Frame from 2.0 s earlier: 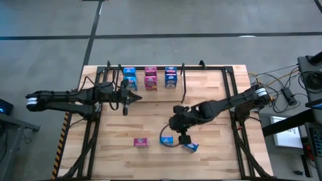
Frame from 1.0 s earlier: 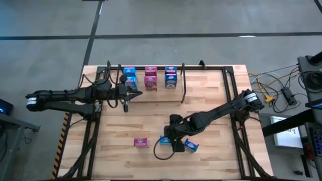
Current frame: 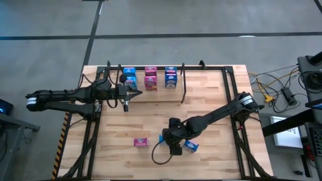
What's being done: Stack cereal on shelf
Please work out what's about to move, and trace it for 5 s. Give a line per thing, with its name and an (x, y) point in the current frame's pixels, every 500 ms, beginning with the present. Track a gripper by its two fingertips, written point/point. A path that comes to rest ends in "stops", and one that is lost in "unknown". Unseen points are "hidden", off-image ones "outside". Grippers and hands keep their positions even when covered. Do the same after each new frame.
light blue cereal box: (166, 139) (166, 139) (165, 139) (164, 136) (152, 112) (146, 98) (148, 96) stops
robot's left gripper: (142, 92)/(142, 92) (142, 92)/(142, 92) (142, 92)/(142, 92) (140, 91)/(140, 91) (136, 89)/(136, 89) stops
robot's right gripper: (167, 144)/(167, 134) (167, 143)/(168, 136) (168, 143)/(168, 137) (166, 139)/(166, 133) (155, 112)/(155, 106) (149, 99)/(149, 94) (150, 98)/(150, 92) (150, 98)/(150, 92) (150, 98)/(149, 92) (148, 97)/(148, 90) (151, 95)/(151, 87)

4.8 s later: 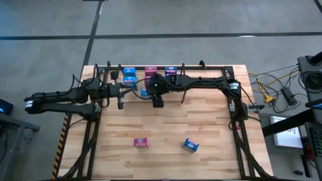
robot's left gripper: (136, 87)/(136, 87) (136, 88)/(136, 88) (141, 88)/(141, 88) (148, 89)/(148, 89) (149, 94)/(149, 94) (149, 94)/(149, 98) (149, 90)/(149, 99) (148, 86)/(149, 94) stops
robot's right gripper: (149, 97)/(149, 89) (159, 94)/(159, 87) (168, 96)/(169, 90) (174, 98)/(174, 92) (180, 99)/(180, 92) stops

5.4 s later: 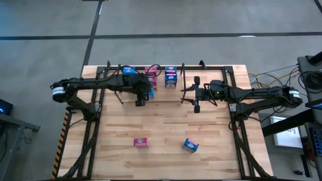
light blue cereal box: (147, 93) (142, 93) (138, 92) (135, 92) (131, 92) stops
robot's left gripper: (148, 89)/(148, 95) (143, 90)/(142, 95) (137, 91)/(137, 96) (134, 90)/(134, 96) (132, 90)/(132, 95) (132, 89)/(133, 95) (131, 87)/(132, 95) (133, 84)/(134, 92) (141, 82)/(142, 89) (141, 87)/(141, 90) (138, 89)/(138, 91)

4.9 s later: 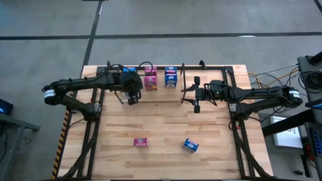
robot's left gripper: (139, 88)/(139, 91) (138, 88)/(138, 91) (143, 93)/(144, 96) (143, 90)/(143, 93) (139, 88)/(139, 91) stops
robot's right gripper: (180, 98)/(180, 92) (180, 98)/(180, 92) (180, 98)/(180, 92) (180, 106)/(179, 100) (176, 112)/(176, 106) (185, 124)/(188, 119) (187, 134)/(191, 129) (194, 147)/(198, 139) (189, 149)/(192, 140) stops

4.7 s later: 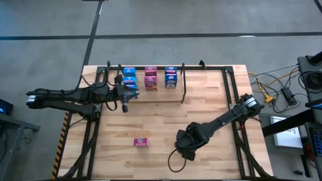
dark blue cereal box: hidden hidden hidden (166, 101) (167, 98) (168, 96) (168, 96) (168, 96) (168, 96) (170, 93) (171, 92)
robot's right gripper: (188, 148)/(190, 140) (188, 147)/(189, 140) (182, 142)/(183, 136) (169, 115)/(168, 108) (169, 97)/(168, 90) (168, 97)/(167, 90) (165, 98)/(164, 91) (166, 97)/(164, 89) (166, 96)/(164, 90) (169, 92)/(169, 85) (169, 91)/(169, 85)

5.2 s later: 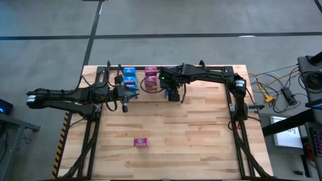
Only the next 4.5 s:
robot's left gripper: (139, 90)/(140, 93) (139, 90)/(140, 93) (139, 90)/(140, 93) (139, 90)/(140, 93) (139, 91)/(140, 94) (142, 99)/(142, 101) (147, 108)/(147, 111) (145, 116)/(145, 118) (140, 126)/(141, 129) (140, 134)/(141, 143)
robot's right gripper: (169, 91)/(169, 85) (169, 91)/(169, 85) (169, 92)/(170, 85) (170, 91)/(170, 83) (170, 97)/(170, 89) (170, 110)/(169, 102) (179, 112)/(178, 103) (182, 110)/(182, 101) stops

